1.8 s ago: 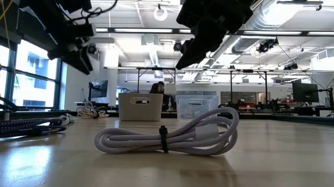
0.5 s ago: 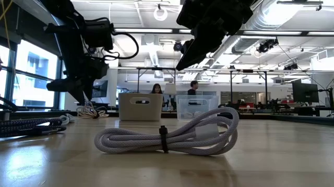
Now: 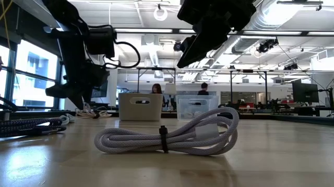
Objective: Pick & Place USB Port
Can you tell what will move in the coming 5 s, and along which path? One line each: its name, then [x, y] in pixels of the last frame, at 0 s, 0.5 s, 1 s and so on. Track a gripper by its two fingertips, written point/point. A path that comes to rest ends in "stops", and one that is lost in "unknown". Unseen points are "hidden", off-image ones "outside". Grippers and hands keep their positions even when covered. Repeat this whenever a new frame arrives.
white coiled cable: [92, 112] [88, 111] [91, 81] [104, 82] [116, 83] [128, 84] [133, 96] [137, 106] stops
robot's left gripper: [88, 103]/[82, 107] [85, 100]/[85, 100] [93, 67]/[93, 67] [110, 34]/[110, 34] [121, 56]/[121, 56] [126, 71]/[126, 71] [136, 75]/[136, 76] [133, 75]/[132, 77] [114, 30]/[112, 31] [86, 29]/[80, 28] [79, 42]/[72, 41]
robot's right gripper: [186, 59]/[179, 66] [187, 59]/[180, 66] [191, 62]/[184, 69] [200, 65]/[191, 72] [202, 64]/[192, 71] [204, 63]/[194, 70] [210, 64]/[198, 72] stops

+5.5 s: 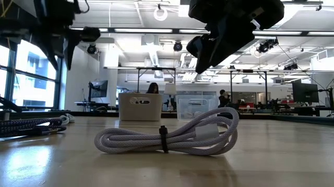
light grey coiled cable: [66, 119] [66, 119] [66, 119] [66, 119] [66, 119] [67, 120] [67, 120] [70, 117] [98, 73] [126, 29] [140, 11]
robot's left gripper: [68, 70]/[58, 71] [69, 84]/[59, 85] [69, 98]/[59, 99] [71, 101]/[61, 102] [67, 108]/[57, 109] [69, 109]/[59, 110] [69, 121]/[59, 122] [72, 121]/[71, 122] [87, 97]/[86, 98] [129, 15]/[129, 15] outside
robot's right gripper: [211, 64]/[199, 71] [200, 55]/[188, 63] [197, 53]/[186, 61] [198, 54]/[187, 62] [198, 54]/[186, 62] [197, 53]/[185, 61] [196, 52]/[185, 60] [195, 53]/[184, 61] [200, 50]/[187, 58] [173, 51]/[167, 51] [161, 45]/[159, 42]

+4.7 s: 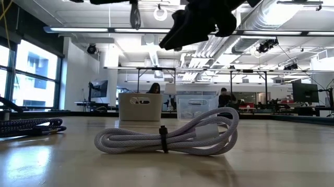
light grey coiled cable: [135, 14] [141, 11] [143, 12] [148, 21] [149, 22] [150, 24] [157, 30] [173, 44] [182, 55] [187, 65] [191, 86]
robot's left gripper: outside outside outside [146, 7]/[146, 7] [147, 5]/[147, 5] [147, 6]/[147, 7] outside outside [111, 5]/[109, 8] [109, 13]/[108, 16] [109, 17]/[108, 21]
robot's right gripper: [165, 47]/[161, 45] [159, 43]/[158, 39] [152, 32]/[151, 30] [151, 28]/[149, 27] [149, 23]/[147, 23] [150, 27]/[150, 27] [154, 34]/[154, 34] [183, 48]/[184, 48] [186, 64]/[187, 64] [192, 70]/[192, 70] [195, 98]/[197, 98]

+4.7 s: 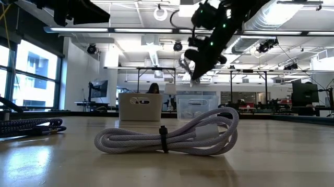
light grey coiled cable: [189, 69] [192, 97] [193, 111] stops
lavender braided cable: [168, 136] [168, 136] [168, 136] [168, 136] [168, 136] [168, 136] [168, 136] [160, 137] stops
robot's left gripper: [109, 16]/[108, 19] [108, 19]/[107, 23] [109, 17]/[107, 21] [107, 25]/[104, 30] [103, 29]/[97, 30] [92, 48]/[81, 46] [92, 37]/[78, 32] [91, 39]/[76, 35] stops
robot's right gripper: [194, 78]/[194, 78] [194, 101]/[198, 100] [188, 66]/[190, 70] [211, 32]/[203, 45] [202, 58]/[196, 70] [223, 28]/[204, 58] [233, 77]/[214, 95] [222, 109]/[208, 118] [224, 104]/[210, 117] [225, 99]/[209, 115] [220, 115]/[206, 128]

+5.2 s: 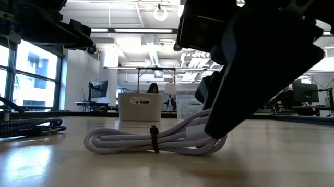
lavender braided cable: [158, 137] [141, 129] [142, 71] [181, 56] [197, 85] [197, 99] [196, 107] [195, 112] stops
robot's left gripper: [90, 43]/[76, 40] [90, 44]/[75, 41] [85, 57]/[70, 54] [84, 73]/[68, 72] [90, 74]/[77, 76] [94, 75]/[83, 77] [101, 44]/[91, 41] [54, 28]/[28, 20] [33, 51]/[3, 60] [42, 82]/[18, 92] [32, 98]/[5, 109]
robot's right gripper: [209, 136]/[196, 147] [183, 139]/[182, 140] [160, 91]/[161, 91] [192, 46]/[193, 46] [202, 89]/[203, 89] [194, 92]/[197, 90] [173, 65]/[176, 63] [175, 56]/[177, 54] [177, 60]/[178, 59] [174, 56]/[176, 56] [168, 48]/[171, 50]

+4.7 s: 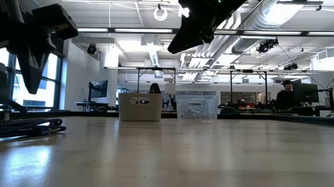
dark blue braided cable: [26, 128] [26, 128] [26, 128] [26, 128] [26, 128] [26, 128] [26, 128] [26, 128] [26, 128] [21, 128] [32, 103]
robot's left gripper: [33, 92]/[6, 101] [33, 97]/[7, 109] [35, 100]/[9, 112] [40, 106]/[15, 115] [35, 110]/[8, 118] [27, 111]/outside [30, 109]/[4, 118] [33, 114]/[10, 120] [19, 119]/[6, 120] outside [26, 120]/[24, 121]

